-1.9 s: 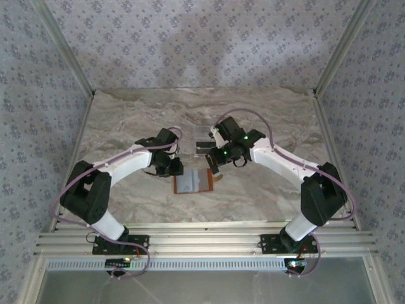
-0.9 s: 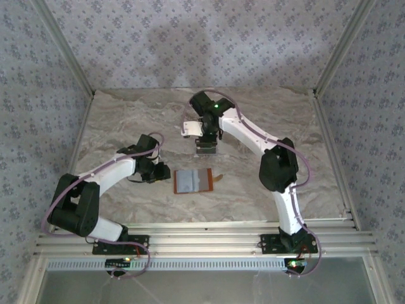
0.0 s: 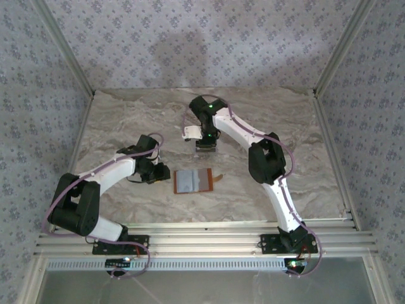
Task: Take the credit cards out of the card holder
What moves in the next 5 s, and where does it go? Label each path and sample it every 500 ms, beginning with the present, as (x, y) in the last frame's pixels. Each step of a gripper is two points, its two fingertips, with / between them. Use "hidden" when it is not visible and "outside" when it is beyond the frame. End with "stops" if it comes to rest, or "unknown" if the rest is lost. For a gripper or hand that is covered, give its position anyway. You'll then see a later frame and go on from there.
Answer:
white credit card: (205, 150) hidden hidden hidden (184, 182) (189, 182) (193, 182) (192, 182) (190, 182) (188, 182) (186, 183)
robot's left gripper: (161, 180)/(168, 178) (161, 180)/(168, 178) (161, 178)/(168, 176) (151, 173)/(157, 169) (152, 175)/(158, 172) (153, 177)/(160, 173) (154, 178)/(161, 174) (156, 178)/(163, 174) (157, 178)/(164, 174) (158, 178)/(165, 174) (166, 177)/(172, 174)
robot's right gripper: (206, 146)/(206, 143) (207, 137)/(207, 131) (197, 137)/(201, 131) (180, 170)/(186, 169) (174, 181)/(181, 180) (179, 182)/(187, 181) (189, 181)/(197, 179) (183, 182)/(194, 178) (185, 183)/(193, 181) (179, 184)/(187, 182) (179, 182)/(187, 181)

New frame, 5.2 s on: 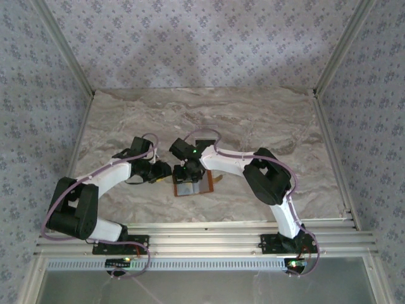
robot's right gripper: (178, 183)/(186, 182) (175, 183)/(182, 182) (173, 180)/(179, 180) (171, 180)/(177, 181) (172, 187)/(177, 187) (174, 188)/(179, 188) (179, 187)/(186, 187) (189, 184)/(198, 183) (202, 185)/(211, 183) (202, 187)/(209, 187) (196, 181)/(203, 181)

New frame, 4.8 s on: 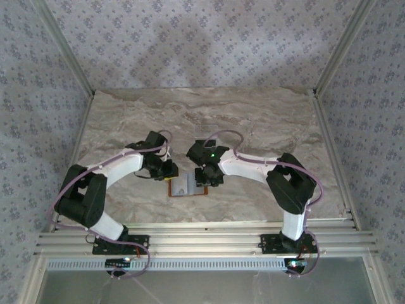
robot's left gripper: (172, 177)/(177, 176) (171, 183)/(174, 182) (172, 182)/(175, 181) (171, 182)/(175, 181) (170, 182)/(175, 181) (170, 183)/(174, 182) (172, 182)/(176, 181) (176, 185)/(180, 185) stops
robot's right gripper: (202, 184)/(209, 184) (186, 181)/(191, 181) (182, 181)/(186, 182) (184, 181)/(188, 182) (186, 182)/(190, 182) (189, 181)/(193, 182) (188, 182)/(192, 183) (187, 183)/(191, 184) (191, 184)/(194, 184) (188, 183)/(192, 184) (188, 182)/(191, 183)

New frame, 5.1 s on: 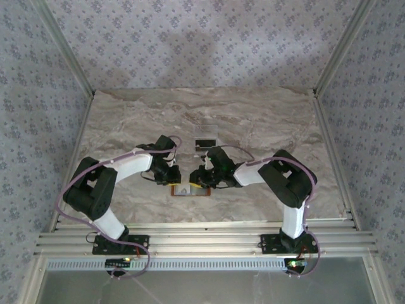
white credit card: (182, 184) (182, 183) (181, 182) (182, 182) (185, 182) (185, 183) (184, 183) (191, 183) (199, 183) hidden hidden
robot's left gripper: (175, 184)/(178, 183) (175, 183)/(178, 183) (175, 183)/(178, 183) (174, 183)/(177, 182) (175, 183)/(178, 183) (175, 183)/(178, 183) (175, 183)/(178, 183) (175, 183)/(178, 183) (174, 181)/(179, 181) (170, 179)/(176, 178) (166, 184)/(171, 183)
robot's right gripper: (189, 182)/(191, 183) (188, 180)/(190, 182) (186, 181)/(188, 182) (187, 182)/(187, 182) (194, 182)/(194, 182) (190, 181)/(192, 182) (189, 181)/(190, 181) (197, 181)/(197, 181) (204, 173)/(204, 173) (212, 163)/(213, 163) (215, 142)/(215, 141)

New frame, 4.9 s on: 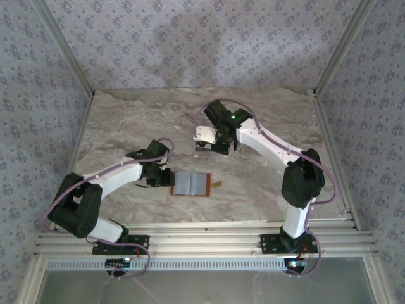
brown card holder: (190, 184) (190, 184) (190, 184) (190, 184) (190, 184) (193, 183) (193, 183) (193, 183) (194, 183) (197, 182) (201, 182)
white credit card: (206, 149) (206, 149) (206, 148) hidden hidden hidden hidden hidden (186, 182) (189, 183) (192, 184)
robot's left gripper: (166, 184)/(172, 183) (165, 182)/(171, 181) (164, 184)/(170, 183) (163, 184)/(169, 183) (167, 187)/(169, 187) (172, 190)/(173, 190) (165, 182)/(167, 181) (157, 178)/(159, 177) (159, 178)/(161, 177) (161, 178)/(163, 176) (163, 180)/(166, 179)
robot's right gripper: (217, 146)/(217, 146) (207, 132)/(207, 132) (208, 136)/(208, 135) (206, 133)/(207, 128) (206, 121)/(207, 114) (196, 136)/(201, 129) (195, 156)/(200, 154) (178, 178)/(184, 177) (175, 182)/(181, 182) (181, 183)/(189, 182) (187, 184)/(195, 181)

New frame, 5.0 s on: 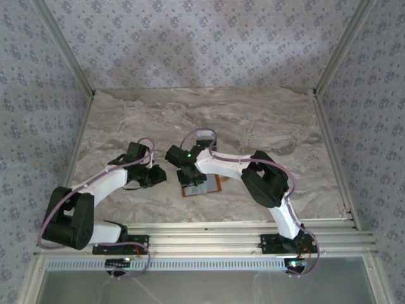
robot's left gripper: (163, 180)/(166, 179) (164, 179)/(167, 178) (166, 178)/(168, 177) (169, 178)/(172, 177) (178, 181)/(181, 180) stops
robot's right gripper: (187, 184)/(195, 181) (193, 184)/(201, 181) (195, 182)/(197, 182) (193, 182)/(193, 182) (191, 178)/(192, 178) (209, 180)/(215, 179) (203, 178)/(210, 177) (185, 178)/(189, 179) (188, 181)/(193, 182) (191, 181)/(196, 182) (194, 182)/(200, 182)

